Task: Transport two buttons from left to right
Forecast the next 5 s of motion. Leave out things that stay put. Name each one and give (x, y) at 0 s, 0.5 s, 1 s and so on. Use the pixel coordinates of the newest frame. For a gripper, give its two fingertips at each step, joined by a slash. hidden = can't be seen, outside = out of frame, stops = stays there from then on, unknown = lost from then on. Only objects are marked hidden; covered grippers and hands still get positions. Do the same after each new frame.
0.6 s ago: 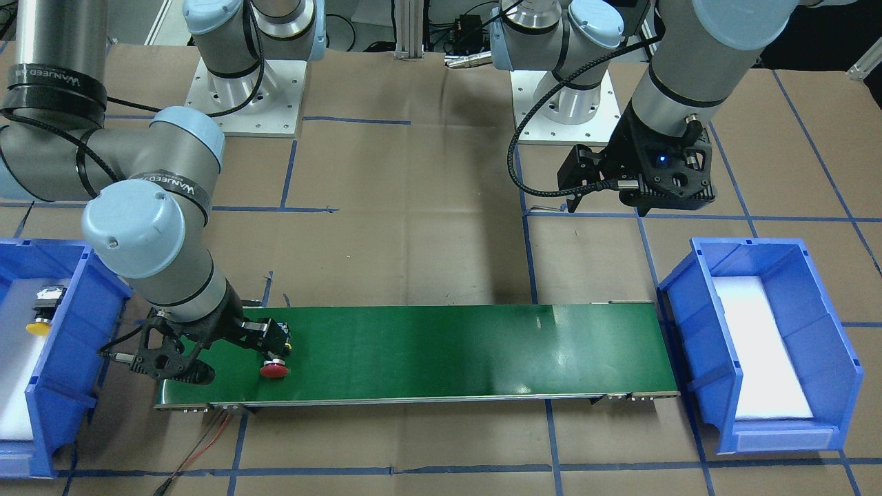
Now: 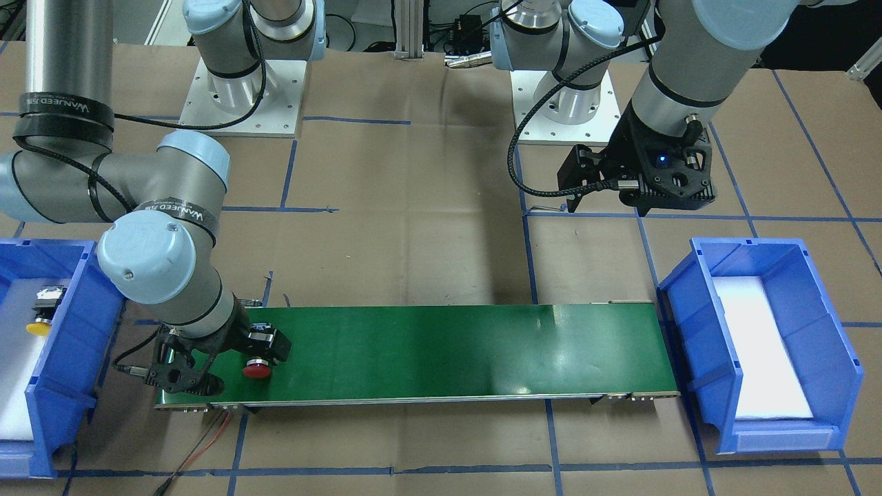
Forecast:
red push button: (258, 361) (251, 357) (245, 354) (227, 349) (200, 344) hidden hidden hidden (13, 376) stops
robot's right gripper: (275, 357)/(220, 347) (278, 358)/(224, 347) (272, 341)/(240, 334) (260, 335)/(237, 331) (205, 327)/(178, 322) (40, 315)/(8, 315) outside (19, 353)/outside (44, 367)/(18, 369) (53, 368)/(4, 373) (15, 369)/outside

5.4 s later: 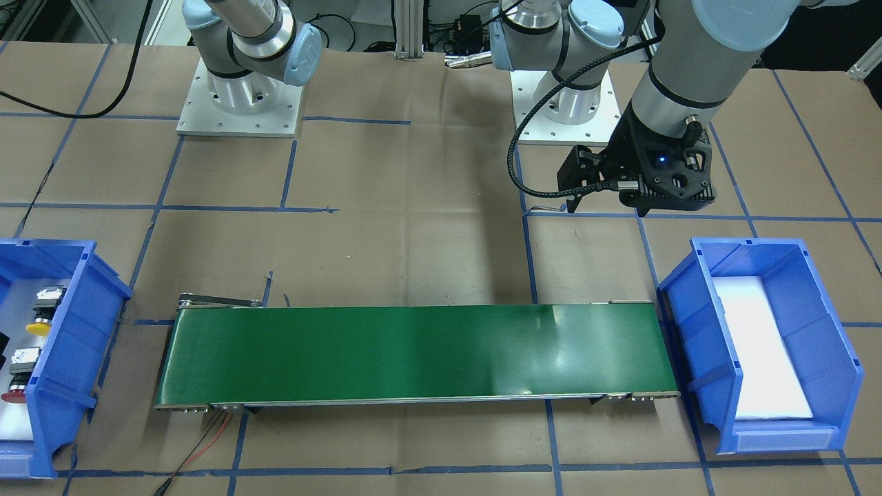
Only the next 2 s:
robot's right gripper: (0, 364)/outside (121, 275)/(46, 265) (248, 192)/(176, 189) (261, 171)/(193, 168) (262, 170)/(194, 168)

